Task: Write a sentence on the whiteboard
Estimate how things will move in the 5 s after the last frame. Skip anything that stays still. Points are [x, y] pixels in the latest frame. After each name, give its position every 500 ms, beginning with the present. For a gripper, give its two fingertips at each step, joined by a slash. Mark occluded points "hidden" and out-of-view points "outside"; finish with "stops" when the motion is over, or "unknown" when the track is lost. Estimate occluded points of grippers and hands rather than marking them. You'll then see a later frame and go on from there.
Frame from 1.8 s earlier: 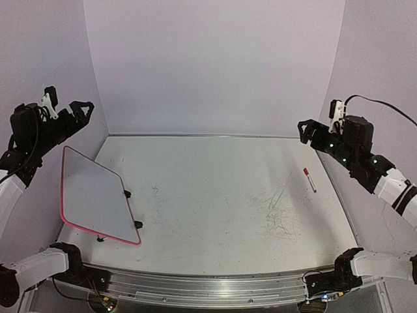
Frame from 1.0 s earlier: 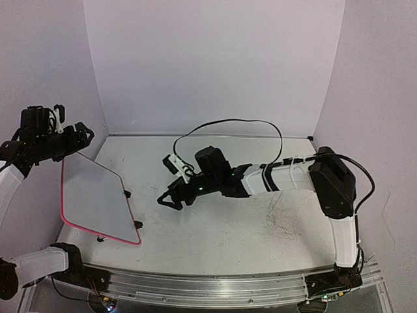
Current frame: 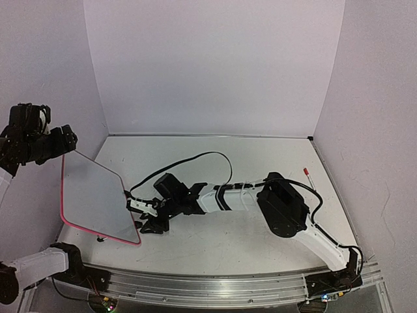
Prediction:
pink-framed whiteboard: [95, 198] [95, 198] [106, 196] [117, 193] [158, 184] [202, 173] stops
robot's left gripper: [53, 149]/[76, 139] [52, 149]/[75, 138] [53, 149]/[75, 138] [52, 148]/[75, 137] [67, 148]/[88, 138] [106, 151]/[119, 141] [131, 149]/[146, 142] [132, 142]/[147, 138] [125, 143]/[142, 143] [121, 142]/[138, 143] [120, 142]/[138, 143]
robot's right gripper: [142, 231]/[143, 218] [140, 229]/[140, 220] [139, 230]/[139, 227] [147, 232]/[148, 229] [188, 226]/[190, 224] [212, 223]/[215, 222] [207, 226]/[226, 220] [225, 206]/[251, 200] [243, 197]/[256, 192] [235, 199]/[243, 195] [238, 197]/[240, 196]

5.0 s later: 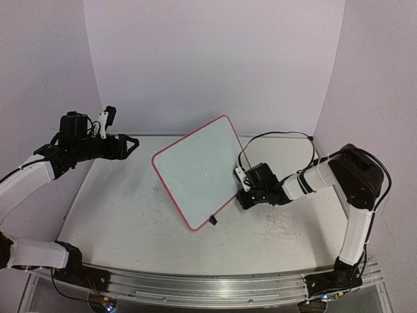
pink-framed whiteboard: [204, 171] [207, 174] [229, 175] [241, 174] stops
white marker pen: [311, 181] [311, 181] [311, 181] [311, 181] hidden [311, 181] [311, 181] [310, 181] [310, 181] [314, 174] [303, 141]
red marker cap: hidden [306, 171] [306, 171] [306, 171] hidden [306, 171] [306, 171] hidden hidden hidden [291, 102]
robot's left gripper: [120, 142]/[138, 143] [116, 143]/[135, 144] [115, 144]/[134, 145] [121, 158]/[138, 155] [121, 165]/[137, 157] [122, 176]/[137, 164] [121, 178]/[136, 168] [121, 179]/[138, 172] [122, 176]/[138, 169] [122, 169]/[137, 160] [123, 164]/[137, 154]
robot's right gripper: [238, 197]/[240, 196] [243, 204]/[245, 204] [262, 214]/[265, 214] [254, 215]/[269, 218] [273, 185]/[295, 191] [315, 157]/[335, 167] [304, 161]/[319, 167] [305, 174]/[316, 177] [307, 178]/[313, 179] [311, 180]/[312, 180] [320, 132]/[321, 132]

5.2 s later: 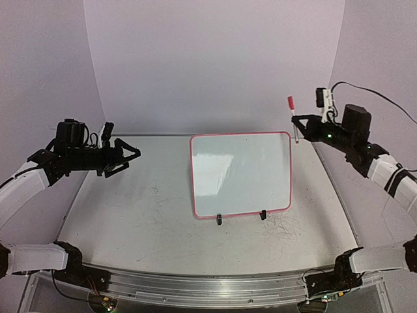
white marker pen: [294, 122] [214, 151] [182, 179] [181, 180] [179, 180] [180, 173] [181, 149] [179, 133] [177, 135] stops
red marker cap: [291, 102] [202, 135] [166, 168] [164, 169] [161, 168] [161, 161] [159, 141] [156, 127] [154, 129] stops
robot's left gripper: [128, 164]/[139, 153] [151, 171]/[162, 162] [161, 172]/[168, 167] [163, 172]/[168, 168] [165, 172]/[169, 169] [167, 169]/[169, 168] [167, 143]/[168, 141] [164, 128]/[165, 127] [163, 131]/[163, 129] stops
robot's right gripper: [293, 119]/[294, 119] [199, 159]/[199, 158] [179, 177]/[180, 176] [177, 179]/[178, 178] [176, 180]/[177, 179] [177, 182]/[184, 174] [194, 169]/[209, 168] [181, 146]/[182, 153] [181, 134]/[179, 138] [177, 132]/[175, 136] [174, 135]/[174, 136]

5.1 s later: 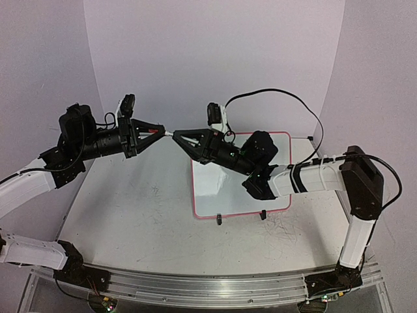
white marker pen: [177, 136] [177, 137] [194, 144] [230, 140] [250, 141] [252, 141] [256, 137] [256, 137] [255, 140] [253, 143] [250, 144]
red marker cap: [154, 131] [154, 132] [145, 135] [140, 152] [152, 188] [163, 206] [164, 210] [166, 212] [173, 207] stops
robot's left gripper: [163, 132]/[164, 130] [163, 131]/[163, 129] [148, 130]/[148, 128] [147, 148]/[149, 146] [157, 196]/[159, 195] [166, 210]/[168, 209] [166, 214]/[168, 213] [161, 216]/[167, 214] [138, 187]/[160, 183] [148, 154]/[163, 150] [173, 157]/[182, 154]
robot's right gripper: [174, 134]/[173, 136] [174, 135]/[173, 135] [191, 147]/[190, 147] [242, 140]/[242, 140] [246, 137]/[247, 137] [248, 138]/[249, 138] [251, 136]/[252, 136] [252, 136]/[253, 135] [252, 142]/[253, 141] [247, 141]/[248, 141] [247, 143]/[248, 143]

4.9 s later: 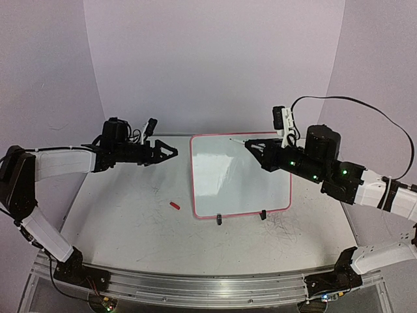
white marker pen: [251, 145] [249, 143] [246, 145] [245, 146] [246, 146] [243, 148] [240, 149] [238, 151] [234, 155] [233, 153] [224, 156]
robot's left gripper: [166, 156]/[177, 153] [186, 150]/[192, 148] [192, 150]/[195, 149] [193, 149]/[194, 148] [193, 151]/[193, 151] [192, 151]/[193, 151] [193, 152]/[194, 152] [192, 153]/[192, 153] [188, 155]/[190, 154] [182, 151]/[187, 149] [182, 151]/[185, 149]
robot's right gripper: [247, 144]/[248, 143] [244, 142]/[245, 142] [242, 143]/[243, 143] [241, 145]/[242, 144] [241, 145]/[242, 144] [239, 147]/[240, 147] [236, 148]/[237, 148] [236, 149]/[237, 149] [229, 154]/[231, 154] [228, 152]/[230, 152] [220, 155]/[221, 155]

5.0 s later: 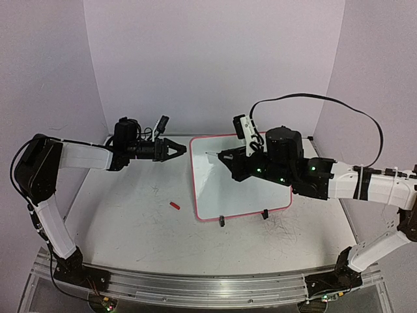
white marker pen: [224, 156] [218, 162] [212, 168] [211, 167] [211, 167] [210, 168] [210, 169] [210, 173] [209, 176] [211, 171] [209, 168]
robot's left gripper: [182, 151]/[185, 149] [187, 151]/[189, 149] [193, 154]/[194, 153] stops
robot's right gripper: [220, 155]/[221, 155] [208, 161]/[210, 160] [208, 168]/[209, 168] [206, 168]/[208, 167] [206, 167]/[207, 167] [206, 168]/[208, 167] [206, 168]/[208, 167] [206, 174]/[207, 173] [205, 175]/[206, 175] [206, 169]/[208, 168] [205, 168]/[207, 167]

